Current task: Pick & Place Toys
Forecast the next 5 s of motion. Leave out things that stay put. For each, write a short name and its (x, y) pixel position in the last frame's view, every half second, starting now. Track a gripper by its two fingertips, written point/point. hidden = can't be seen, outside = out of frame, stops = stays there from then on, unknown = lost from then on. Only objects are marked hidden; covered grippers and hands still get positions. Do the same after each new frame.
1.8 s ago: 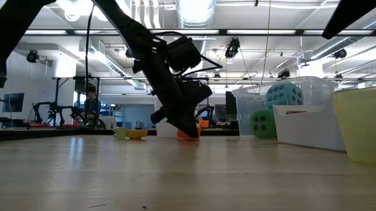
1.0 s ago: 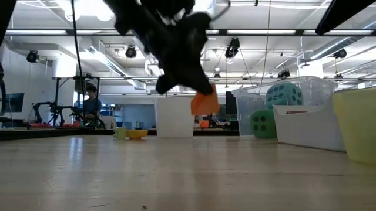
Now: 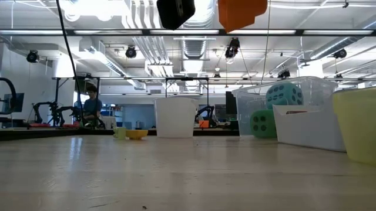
robot's left gripper: outside outside outside outside outside (144, 38)/(147, 13) (125, 65)/(131, 51) (127, 72)/(135, 62) (128, 73)/(137, 64) (120, 83)/(128, 77) (121, 87)/(132, 83)

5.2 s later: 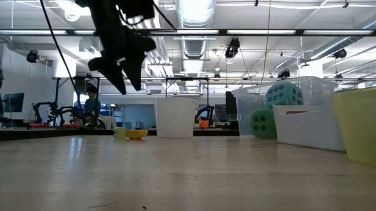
light green toy block: (120, 133) (120, 133) (120, 133) (120, 133) (120, 133) (124, 133) (128, 125) (153, 67) hidden hidden hidden
robot's left gripper: (125, 92)/(138, 89) (126, 108)/(132, 108) (119, 119)/(123, 122) (117, 126)/(121, 128) (118, 133)/(122, 136) (124, 134)/(126, 135) (124, 135)/(128, 131) (154, 81)/(157, 71) outside outside outside

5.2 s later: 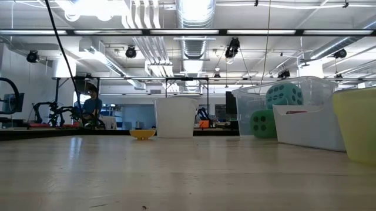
robot's left gripper: outside outside outside outside outside outside outside (161, 1)/outside (158, 9)/outside (156, 13)/outside (154, 16)/outside

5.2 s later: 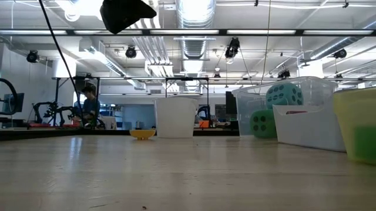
yellow curved toy block: (142, 134) (142, 134) (142, 134) (142, 134) (143, 134) (143, 134) (145, 131) (155, 85) (165, 39) hidden hidden
robot's left gripper: (154, 16)/outside (154, 17)/outside (136, 86)/(150, 75) (143, 95)/(149, 94) (140, 125)/(142, 131) (140, 132)/(141, 140) (141, 135)/(141, 139) (139, 139)/(140, 140) (152, 93)/(151, 90) outside outside

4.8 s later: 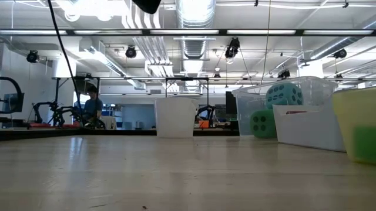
robot's left gripper: outside outside outside outside outside (156, 2)/outside (135, 10)/outside (137, 4)/outside (138, 5)/outside (138, 5)/outside (143, 4)/outside

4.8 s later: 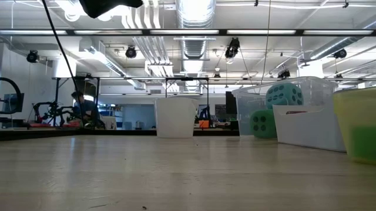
robot's left gripper: (140, 5)/outside (147, 2)/outside outside (112, 2)/outside (103, 29)/outside (98, 53)/(70, 22) (97, 62)/(69, 35) (86, 101)/(58, 87) (84, 105)/(56, 92) stops
robot's right gripper: outside outside outside outside outside outside/(281, 18) (324, 10)/(290, 41) (337, 23)/(300, 50) (338, 34)/(300, 54) stops

